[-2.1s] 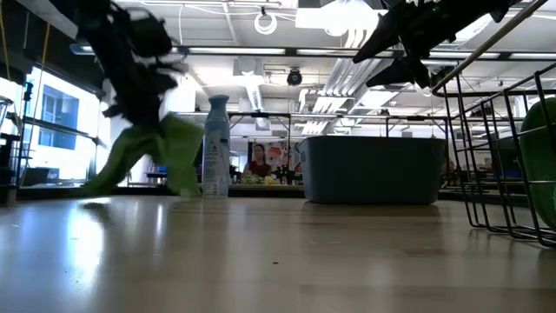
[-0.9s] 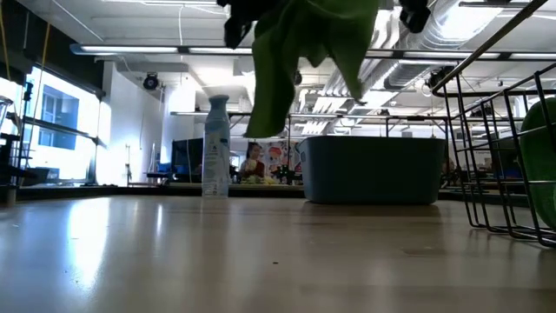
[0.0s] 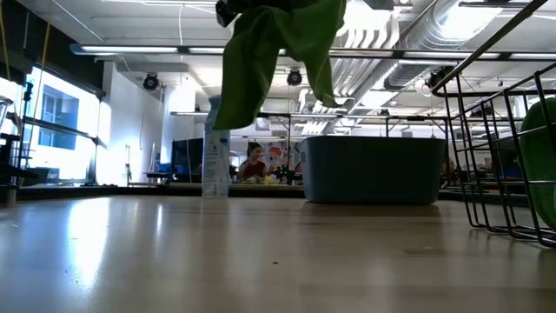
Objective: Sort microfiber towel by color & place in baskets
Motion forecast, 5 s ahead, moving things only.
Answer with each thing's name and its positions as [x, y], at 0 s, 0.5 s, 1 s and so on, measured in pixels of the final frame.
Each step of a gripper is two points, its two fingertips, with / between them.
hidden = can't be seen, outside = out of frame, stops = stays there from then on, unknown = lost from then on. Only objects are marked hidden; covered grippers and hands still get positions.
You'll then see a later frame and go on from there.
green microfiber towel: [276, 50] [278, 50] [282, 48] [293, 45] [323, 37] hidden hidden hidden hidden hidden hidden
second green microfiber towel: [539, 160] [539, 160] [539, 160] [539, 160] [539, 160] [539, 160] [539, 160] [542, 160] [545, 173] [547, 182] [549, 180]
robot's left gripper: [284, 19]/[284, 19] [285, 21]/[285, 21] [291, 14]/[291, 14] [291, 11]/[294, 3] [220, 27]/[223, 16] [214, 50]/[224, 32] stops
robot's right gripper: outside outside [305, 1]/[305, 19] [305, 5]/[304, 6] outside outside outside outside outside outside outside

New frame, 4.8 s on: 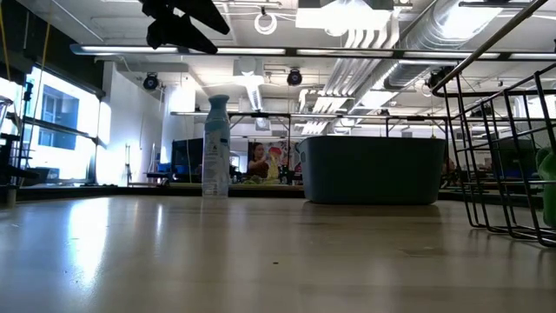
second green microfiber towel: [548, 184] [549, 174] stops
robot's left gripper: [217, 50]/[227, 33] [217, 50]/[226, 33] [217, 47]/[226, 31] outside outside [170, 28]/[170, 28] [160, 58]/[160, 58] stops
robot's right gripper: outside outside outside outside/[418, 4] outside outside outside outside outside [447, 23]/[447, 23] [456, 34]/[456, 34]

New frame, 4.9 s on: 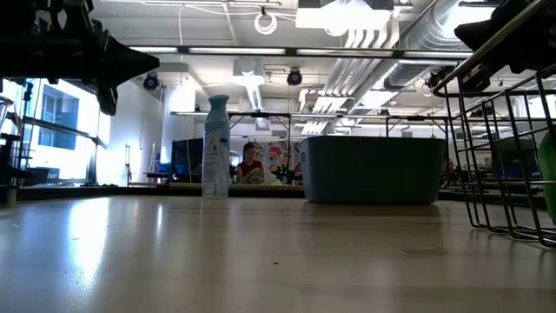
robot's left gripper: [160, 62]/[160, 62] [160, 62]/[160, 62] [160, 62]/[160, 62] [160, 62]/[160, 62] [155, 55]/[155, 55] [149, 49]/[149, 49] [147, 62]/[147, 62] [148, 71]/[148, 71] stops
robot's right gripper: [456, 33]/[456, 33] [446, 57]/[446, 57] [447, 83]/[447, 83] stops

